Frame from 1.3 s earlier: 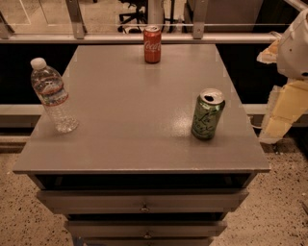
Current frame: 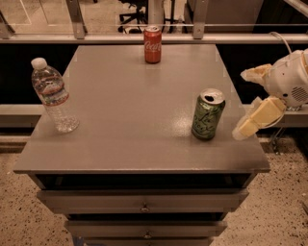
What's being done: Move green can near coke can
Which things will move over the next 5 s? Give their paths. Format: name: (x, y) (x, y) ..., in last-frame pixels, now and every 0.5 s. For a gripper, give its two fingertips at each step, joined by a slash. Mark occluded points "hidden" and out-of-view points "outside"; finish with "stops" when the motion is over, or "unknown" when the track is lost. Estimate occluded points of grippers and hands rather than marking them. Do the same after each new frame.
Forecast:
green soda can: (208, 114) (208, 114) (208, 114) (210, 111) (218, 101) (223, 93) (223, 93) (214, 78) (199, 60) (183, 46) (172, 45)
robot gripper: (236, 135)/(242, 75) (217, 136)/(226, 81) (201, 135)/(212, 87) (193, 128)/(205, 88) (198, 112)/(212, 79) (202, 100)/(217, 73) (202, 99)/(217, 73) (193, 81)/(208, 58) (180, 61)/(194, 41) (165, 45)/(179, 29) (155, 43)/(169, 29)

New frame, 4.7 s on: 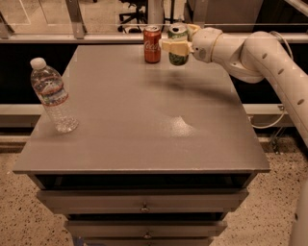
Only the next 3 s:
green soda can: (178, 44) (169, 45) (167, 45) (169, 45) (169, 46) (168, 47) (168, 49)
robot gripper: (160, 43)/(174, 28) (152, 42)/(166, 30) (150, 41)/(164, 31) (152, 40)/(167, 29) (160, 42)/(178, 26) (170, 44)/(194, 21) (181, 47)/(209, 16)

